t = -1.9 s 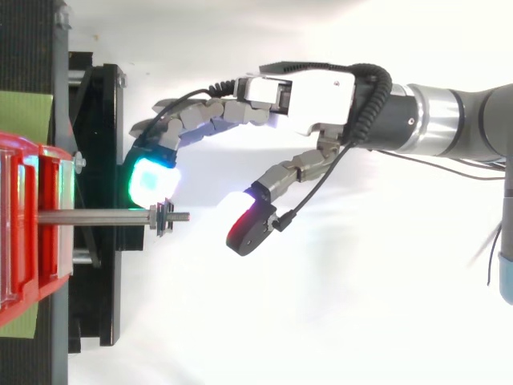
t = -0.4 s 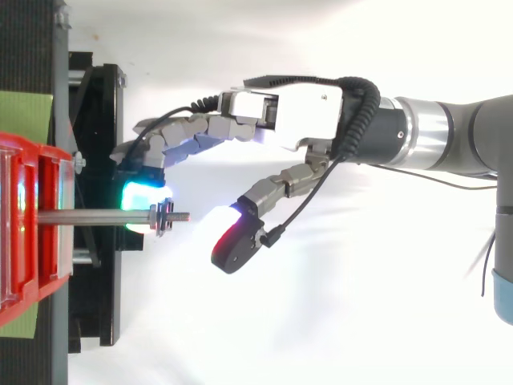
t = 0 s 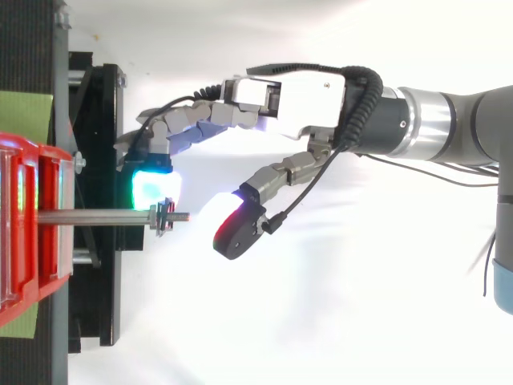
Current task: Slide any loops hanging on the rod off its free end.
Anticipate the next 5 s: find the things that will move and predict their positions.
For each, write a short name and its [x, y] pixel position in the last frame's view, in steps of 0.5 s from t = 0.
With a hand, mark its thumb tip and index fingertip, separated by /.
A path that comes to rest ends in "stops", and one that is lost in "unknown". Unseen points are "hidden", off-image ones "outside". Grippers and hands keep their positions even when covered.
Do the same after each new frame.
black rectangular loop: [159, 219] [160, 219] [159, 225] [154, 223] [149, 220] [145, 217] [142, 215] [141, 213] [139, 211] [151, 221] [152, 220]
black rectangular loop: [164, 217] [168, 216] [168, 221] [165, 222] [163, 221] [162, 220] [160, 218] [162, 218] [170, 221] [194, 225] [222, 218]
black rectangular loop: [170, 216] [175, 213] [176, 219] [175, 220] [175, 220] [175, 218] [175, 216] [177, 216] [185, 217] [206, 219] [236, 214]
robot hand: [216, 251]/[152, 220] [217, 249]/[164, 217] [215, 260]/[166, 227] [207, 273]/[160, 236] [201, 276]/[158, 240] [194, 271]/[158, 241] [190, 268]/[158, 241] [194, 270]/[162, 241] [208, 274]/[175, 243] [232, 278]/[203, 241] [259, 274]/[231, 237]

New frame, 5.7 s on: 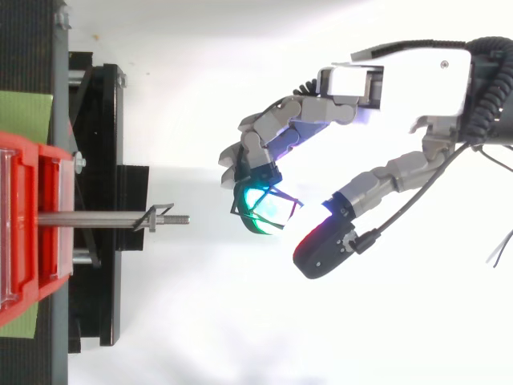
black rectangular loop: [261, 207] [262, 208] [262, 206] [261, 203] [262, 205] [264, 209] [262, 211] [261, 212] [260, 214] [260, 216] [260, 218]
black rectangular loop: [277, 205] [280, 207] [279, 204] [276, 198] [281, 206] [287, 218] [286, 222] stops

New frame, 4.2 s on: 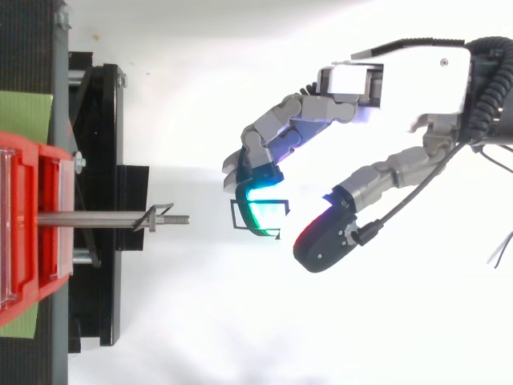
black rectangular loop: [260, 215] [260, 217] [260, 219] [261, 221] [263, 222] [263, 229] [244, 231] [242, 237] stops
robot hand: [297, 261]/[275, 233] [297, 261]/[276, 234] [297, 261]/[277, 234] [296, 259]/[279, 234] [295, 259]/[280, 235] [294, 262]/[281, 238] [290, 259]/[280, 241] [293, 265]/[281, 242] [292, 265]/[280, 241] [293, 262]/[281, 238] [293, 259]/[282, 236]

